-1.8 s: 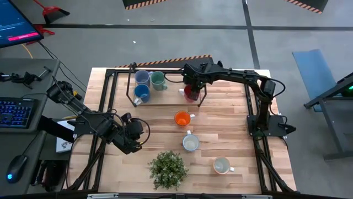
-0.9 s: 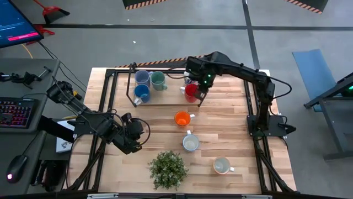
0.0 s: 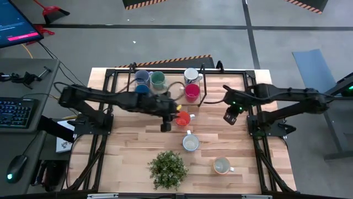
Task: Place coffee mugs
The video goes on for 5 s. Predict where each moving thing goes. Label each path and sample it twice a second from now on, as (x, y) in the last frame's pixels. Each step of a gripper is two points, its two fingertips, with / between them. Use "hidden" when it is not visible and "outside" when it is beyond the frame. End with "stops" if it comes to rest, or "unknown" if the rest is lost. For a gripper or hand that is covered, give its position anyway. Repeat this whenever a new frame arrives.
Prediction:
orange mug: (183, 118) (183, 118) (183, 118) (183, 118) (183, 120) (178, 115) (175, 98) (173, 78) (173, 77) (175, 81) (174, 81)
robot's left gripper: (179, 112)/(180, 116) (181, 111)/(181, 117) (180, 108)/(181, 114) (181, 110)/(182, 115) (183, 115)/(183, 115) (178, 109)/(178, 109) (175, 88)/(175, 89) (169, 70)/(169, 70) (170, 72)/(170, 72) (171, 76)/(171, 76) (170, 77)/(170, 77)
robot's right gripper: (226, 114)/(228, 111) (224, 117)/(225, 115) (223, 117)/(225, 114) (223, 116)/(225, 113) (223, 115)/(225, 112) (223, 114)/(224, 112) (221, 114)/(222, 111) stops

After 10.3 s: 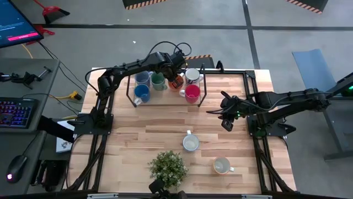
robot's left gripper: (172, 77)/(173, 77) (171, 77)/(173, 79) (171, 74)/(173, 77) (174, 75)/(177, 78) (175, 91)/(176, 94) (174, 90)/(175, 94) (173, 88)/(174, 92) (173, 90)/(174, 93) (158, 109)/(158, 113) (135, 130)/(135, 134) (127, 132)/(127, 137)
robot's right gripper: (219, 118)/(220, 115) (219, 118)/(220, 115) (219, 118)/(220, 115) (219, 117)/(220, 114) (219, 117)/(220, 114) (219, 117)/(220, 114) (219, 117)/(220, 114) (219, 117)/(220, 114) (219, 117)/(220, 115) (207, 128)/(207, 124) (193, 136)/(193, 132)

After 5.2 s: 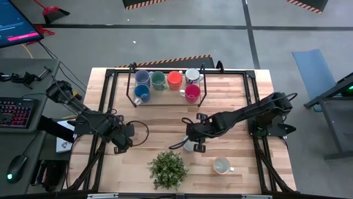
white mug with blue pattern: (190, 142) (190, 142) (190, 142) (190, 142) (190, 142) (188, 134) (181, 119) (174, 103) (173, 96) stops
robot's right gripper: (193, 137)/(194, 133) (193, 137)/(193, 134) (192, 138)/(193, 135) (190, 140)/(191, 136) (190, 138)/(190, 137) (188, 128)/(188, 128) (177, 103)/(177, 103) (171, 93)/(171, 93) (174, 91)/(174, 91) stops

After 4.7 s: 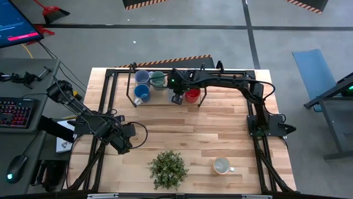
robot's right gripper: (175, 90)/(175, 90) (174, 89)/(174, 89) (175, 89)/(175, 89) (176, 89)/(177, 88) (175, 90)/(176, 88) (174, 88)/(175, 86) (174, 86)/(175, 83) (172, 98)/(172, 96) (172, 107)/(173, 105) (174, 107)/(174, 105) (175, 103)/(175, 101)

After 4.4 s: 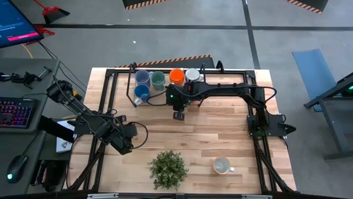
robot's right gripper: (174, 108)/(174, 106) (175, 104)/(175, 102) (176, 109)/(177, 107) (201, 130)/(201, 127) (215, 147)/(215, 145) (215, 152)/(216, 150) (221, 154)/(223, 152) (231, 143)/(232, 141) (225, 156)/(226, 154) (223, 159)/(224, 157) (223, 161)/(224, 159)

